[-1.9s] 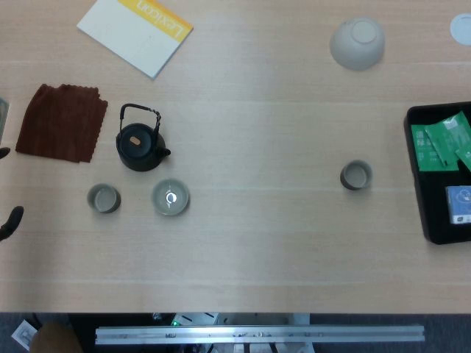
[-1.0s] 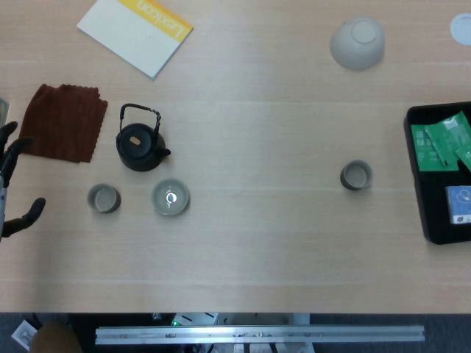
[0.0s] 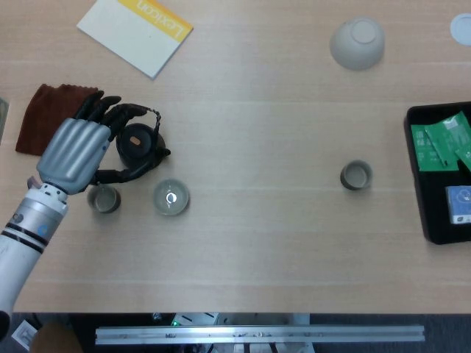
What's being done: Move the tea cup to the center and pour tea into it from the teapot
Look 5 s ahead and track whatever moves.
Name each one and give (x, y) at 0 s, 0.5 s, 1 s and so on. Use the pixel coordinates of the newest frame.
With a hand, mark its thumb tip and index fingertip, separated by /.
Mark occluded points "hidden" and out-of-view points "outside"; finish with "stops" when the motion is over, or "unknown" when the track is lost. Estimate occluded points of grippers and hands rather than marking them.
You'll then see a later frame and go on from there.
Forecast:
black teapot: (141, 143) (141, 143) (141, 143) (141, 149) (141, 152) stops
left robot hand: (153, 163)/(145, 111) (170, 140)/(160, 99) (172, 129)/(154, 99) (174, 129)/(152, 108) (166, 136)/(144, 116) (152, 163)/(132, 138) (156, 177)/(135, 150) (162, 184)/(139, 157) (165, 188)/(140, 162) (161, 187)/(137, 161) (157, 189)/(134, 164)

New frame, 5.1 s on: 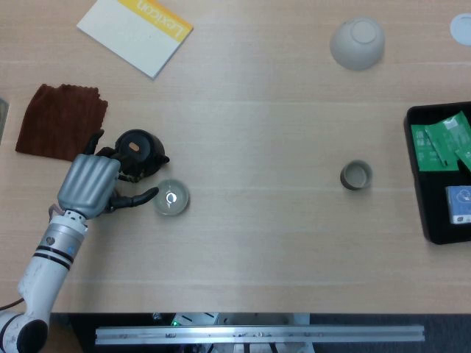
black teapot: (141, 154) (141, 154) (141, 156) (141, 157) (141, 159) (141, 159) (133, 159) (122, 154) (115, 149) (103, 143) (97, 140)
small grey tea cup: (104, 199) (104, 199) hidden hidden hidden (104, 199) (101, 202) (96, 210) stops
left robot hand: (156, 190)/(133, 165) (160, 195)/(137, 172) (162, 199)/(134, 180) (161, 202)/(129, 190) (164, 197)/(135, 192) (165, 184)/(134, 185) (157, 165)/(124, 166) (142, 152)/(109, 146) (133, 140)/(99, 135) (120, 133)/(92, 128) (115, 133)/(89, 127)

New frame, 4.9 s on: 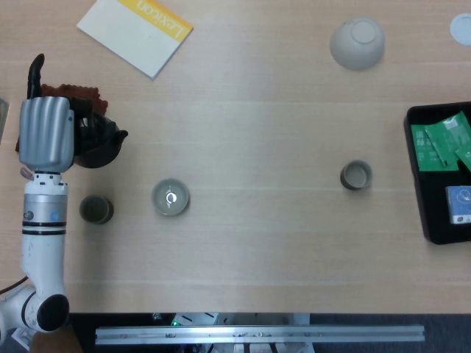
black teapot: (96, 139) (100, 143) (102, 150) (101, 155) (99, 157) (97, 158) (95, 157) (93, 157) (89, 159) (86, 162) (84, 164)
small grey tea cup: (356, 175) (356, 175) (356, 175) (356, 175) (356, 175) (348, 172) (315, 162) (264, 163) (243, 168) (235, 172) (237, 173)
left robot hand: (116, 131)/(88, 126) (114, 139)/(91, 131) (113, 147)/(93, 137) (110, 152)/(92, 142) (107, 154)/(89, 145) (105, 155)/(86, 145) (102, 153)/(84, 144) (101, 154)/(82, 145) (97, 157)/(79, 147) (93, 160)/(76, 150) (91, 162)/(74, 152)
right robot hand: outside (428, 195)/(401, 139) (403, 195)/(373, 144) (380, 194)/(351, 151) (370, 190)/(346, 157) (359, 184)/(339, 157) (327, 174)/(307, 147) (276, 173)/(254, 147) (254, 178)/(230, 154) (245, 182)/(220, 159) (249, 184)/(222, 161)

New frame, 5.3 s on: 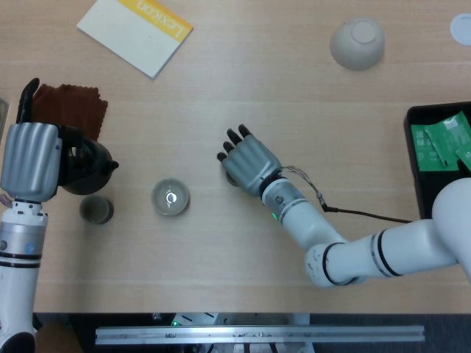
black teapot: (85, 164) (85, 161) (114, 158) (156, 153) (184, 155) (198, 155) (207, 154) (210, 153) (210, 153) (206, 152) (202, 151)
left robot hand: (92, 163)/(75, 152) (91, 160)/(74, 149) (129, 155)/(111, 146) (182, 150)/(161, 142) (214, 154)/(195, 147) (229, 156)/(213, 150) (239, 157)/(222, 153) (242, 158)/(226, 155) (239, 161)/(227, 158) (237, 162)/(226, 160) (234, 163)/(224, 161)
right robot hand: (252, 183)/(222, 159) (266, 165)/(235, 131) (358, 131)/(330, 84) (441, 124)/(418, 70) (458, 130)/(439, 75) (470, 135)/(452, 80) (470, 137)/(459, 81) (470, 139)/(463, 84) (470, 140)/(466, 85) stops

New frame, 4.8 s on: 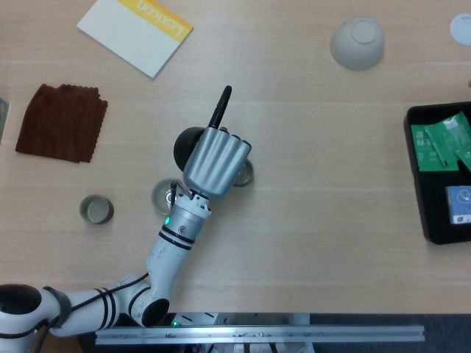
black teapot: (203, 152) (201, 151) (199, 150) (200, 152) (205, 154) (208, 153) (194, 145) (181, 141) (173, 139) (167, 138) (162, 138)
left robot hand: (235, 163)/(224, 161) (233, 163)/(223, 160) (232, 163)/(222, 160) (232, 163)/(222, 160) (236, 160)/(223, 156) (234, 151)/(219, 146) (204, 131)/(195, 130) (185, 121)/(178, 125) (174, 116)/(168, 122) (167, 114)/(162, 122) (163, 112)/(157, 120)

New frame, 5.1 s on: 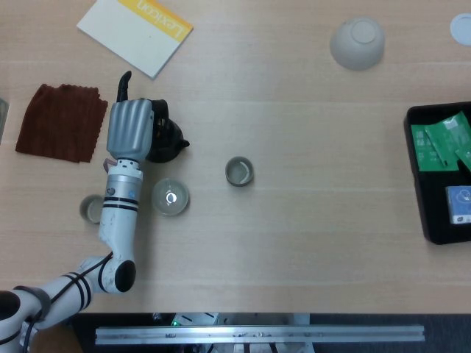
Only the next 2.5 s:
left robot hand: (162, 111)/(157, 120) (166, 114)/(161, 107) (191, 133)/(175, 98) (160, 146)/(152, 102) (94, 168)/(92, 123) (66, 185)/(60, 140)

